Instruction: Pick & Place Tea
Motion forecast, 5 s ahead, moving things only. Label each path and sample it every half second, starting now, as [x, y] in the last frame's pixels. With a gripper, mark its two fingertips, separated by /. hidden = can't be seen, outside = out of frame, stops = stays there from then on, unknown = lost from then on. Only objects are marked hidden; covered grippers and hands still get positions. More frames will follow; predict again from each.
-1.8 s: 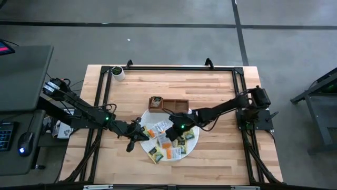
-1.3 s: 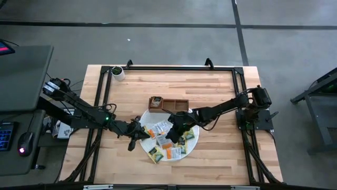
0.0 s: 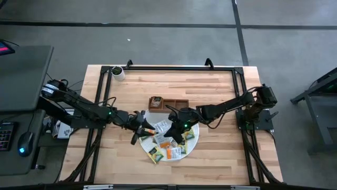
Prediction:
green and yellow tea bag: [149, 134] [151, 134] [152, 134] [153, 134] [153, 134] [155, 134] [156, 133] stops
robot's left gripper: [155, 130]/[154, 135] [155, 130]/[154, 135] [156, 129]/[155, 134] [156, 131]/[155, 133] [155, 132]/[155, 132] [156, 131]/[156, 131] [156, 129]/[156, 129] [156, 123]/[156, 123] [156, 124]/[156, 124] [155, 125]/[154, 129] [156, 124]/[155, 130]

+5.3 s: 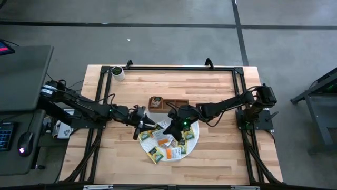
green and yellow tea bag: [157, 130] [157, 130] [158, 129] [160, 126] [161, 112] [164, 104] [170, 102] [176, 100] stops
robot's left gripper: [156, 125]/[156, 129] [156, 128]/[156, 128] [156, 127]/[156, 127] [158, 122]/[158, 122] [158, 111]/[158, 111] [160, 101]/[160, 101] [172, 99]/[172, 99] stops
robot's right gripper: [163, 134]/[163, 134] [163, 133]/[163, 133] [162, 134]/[163, 132] [162, 134]/[163, 131] [170, 134]/[171, 131] [173, 133]/[174, 131] [180, 120]/[182, 117] [181, 112]/[182, 109] [181, 100]/[182, 97] [178, 101]/[178, 99] [179, 101]/[179, 101]

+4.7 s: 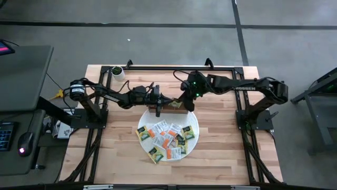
green and yellow tea bag: [176, 103] [178, 101] [180, 99] [181, 102] stops
robot's left gripper: [173, 101]/[173, 101] [173, 101]/[173, 101] [174, 102]/[173, 107] [171, 104]/[169, 110] [165, 103]/[163, 109] [159, 100]/[158, 106] [155, 99]/[154, 106] [156, 108]/[155, 115] [156, 115]/[155, 123] stops
robot's right gripper: [177, 101]/[177, 100] [180, 100]/[180, 100] [182, 96]/[182, 96] [183, 98]/[183, 98] [185, 100]/[185, 100] [184, 101]/[184, 99] [184, 98]/[184, 94] [189, 109]/[191, 106] [190, 125]/[193, 123] [189, 128]/[193, 126] [187, 129]/[191, 127]

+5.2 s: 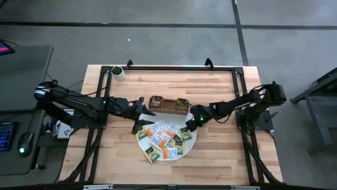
green and yellow tea bag: [186, 134] [186, 134] [186, 134] [186, 134] [185, 135] [185, 135] [185, 135] [184, 135] [183, 135] [183, 130] [182, 122]
robot's right gripper: [186, 129]/[189, 127] [185, 129]/[189, 127] [185, 129]/[188, 127] [185, 129]/[189, 127] [185, 130]/[189, 128] [185, 131]/[189, 129] [185, 131]/[189, 130] [185, 131]/[189, 130] [188, 130]/[188, 130] [185, 128]/[186, 128] [185, 119]/[185, 119]

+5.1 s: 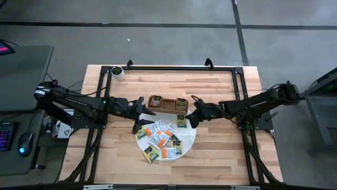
green and yellow tea bag: [182, 121] [181, 107] [181, 100] [180, 101] [180, 102] [180, 103] stops
robot's left gripper: [156, 115]/[155, 122] [156, 115]/[155, 122] [156, 115]/[155, 122] [156, 115]/[155, 122] [156, 115]/[155, 122] [156, 115]/[155, 122] [155, 115]/[155, 122] [154, 119]/[152, 126] [144, 131]/[143, 138] [137, 137]/[136, 145] [140, 147]/[139, 155]
robot's right gripper: [185, 117]/[185, 117] [185, 104]/[185, 103] [185, 96]/[185, 96] [183, 98]/[183, 98] [184, 98]/[184, 98] [183, 99]/[184, 98] [183, 98]/[185, 94] [180, 107]/[181, 102] [172, 124]/[173, 119] [160, 141]/[160, 140] [154, 154]/[154, 154]

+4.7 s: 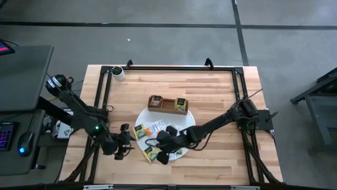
robot's left gripper: [136, 141]/[135, 149] [140, 148]/[140, 155] [140, 147]/[140, 154] [141, 146]/[140, 153] [141, 147]/[141, 153] [142, 150]/[143, 156] [145, 153]/[146, 158] [145, 157]/[145, 157] [145, 158]/[145, 158] [148, 153]/[148, 153] [147, 133]/[147, 133]
robot's right gripper: [156, 147]/[156, 147] [153, 157]/[153, 157] [153, 161]/[153, 161] [152, 161]/[152, 161] [154, 160]/[154, 160] [154, 159]/[154, 159] [154, 159]/[154, 159] [154, 159]/[154, 159] [152, 160]/[152, 160] [149, 153]/[150, 150] [156, 134]/[157, 129]

